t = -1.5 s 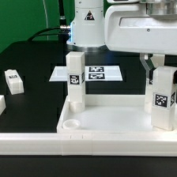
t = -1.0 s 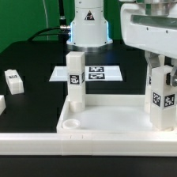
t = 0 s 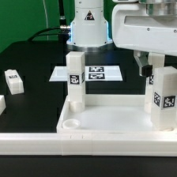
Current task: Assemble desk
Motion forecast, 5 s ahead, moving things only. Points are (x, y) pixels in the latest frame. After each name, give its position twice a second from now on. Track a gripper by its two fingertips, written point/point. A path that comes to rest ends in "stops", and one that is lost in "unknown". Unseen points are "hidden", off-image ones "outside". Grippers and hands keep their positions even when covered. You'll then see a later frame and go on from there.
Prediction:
gripper: (149, 77)/outside (152, 79)/outside (152, 81)/outside (148, 82)/outside (157, 81)/(175, 81) (156, 80)/(174, 82) (158, 79)/(171, 83) (159, 79)/(169, 84) (151, 76)/outside (147, 79)/outside (147, 81)/outside

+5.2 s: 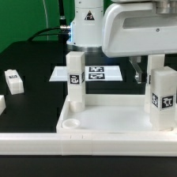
gripper: (147, 81)/outside (157, 81)/(175, 80) (156, 80)/(175, 81) (157, 80)/(173, 83) (161, 78)/(171, 84) (156, 76)/outside (155, 77)/outside (153, 80)/outside (151, 82)/outside (161, 83)/outside (159, 82)/outside

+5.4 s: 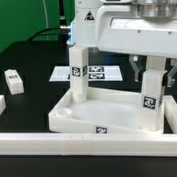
white tagged desk leg: (79, 72) (77, 73) (73, 75) stops
white tagged desk leg: (154, 78) (151, 78) (149, 77) stops
gripper: (148, 82)/(166, 84) (135, 80)/(161, 86) (114, 55)/(151, 58) (90, 54)/(127, 57) (71, 57)/(108, 59) (32, 65)/(67, 67) (1, 68)/(34, 69) outside/(18, 72) outside/(13, 79) outside/(20, 80) outside/(22, 81)

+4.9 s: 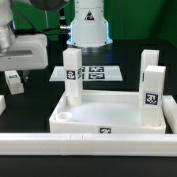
white tagged desk leg: (14, 81) (14, 81) (14, 81) hidden hidden hidden hidden (10, 67) (12, 68) (13, 70) (11, 74)
gripper: outside/(20, 81) outside/(23, 80) outside/(24, 81) outside/(25, 80) outside/(24, 82) (6, 85)/(17, 84) (4, 80)/(16, 79) (1, 66)/(14, 65) (6, 62)/(20, 61) outside/(13, 63) (3, 55)/(17, 55)

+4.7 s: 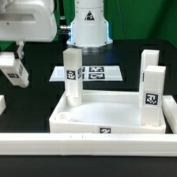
white tagged desk leg: (149, 77) (149, 77) (149, 77) (149, 77) (149, 77) (149, 77) (149, 77) (149, 77) (149, 77) (147, 77) (145, 76)
white tagged desk leg: (14, 70) (10, 76) (16, 77) (30, 74) (44, 72) (52, 76) (58, 82) (60, 86) (60, 89) (59, 90) (59, 92)
gripper: (2, 57)/(16, 58) outside/(12, 57) (16, 44)/(31, 44) (18, 43)/(34, 44) (37, 42)/(54, 42) (46, 46)/(63, 47) (51, 55)/(68, 55) (52, 59)/(69, 60) (52, 62)/(68, 63) (45, 63)/(75, 65) (37, 57)/(74, 59)

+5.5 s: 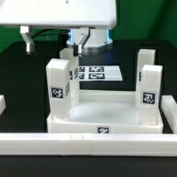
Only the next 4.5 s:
white square tabletop: (105, 113) (105, 113) (105, 113) (106, 113) (107, 113) (109, 114) (116, 116) stops
white tagged desk leg: (150, 97) (150, 97) (150, 97) (151, 96) (152, 96) (155, 97) (165, 98) stops
white tagged desk leg: (70, 75) (70, 75) (70, 75) (70, 75) (70, 75) (72, 76) (76, 77) (74, 78) stops
white tagged desk leg: (145, 76) (145, 76) (145, 76) (145, 76) (146, 76) (148, 77) (153, 77) (152, 78) stops
white tagged desk leg: (59, 92) (59, 92) (59, 92) (59, 92) (59, 92) (58, 91) (66, 93) (69, 94) (67, 95) (67, 95)
gripper: (36, 55)/(74, 56) (43, 64)/(80, 63) (40, 69)/(77, 68) (49, 70)/(69, 70) (50, 70)/(67, 70) (52, 69)/(64, 72) (63, 70)/(69, 74) (71, 71)/(71, 75) (72, 70)/(71, 78) (60, 70)/(76, 78)

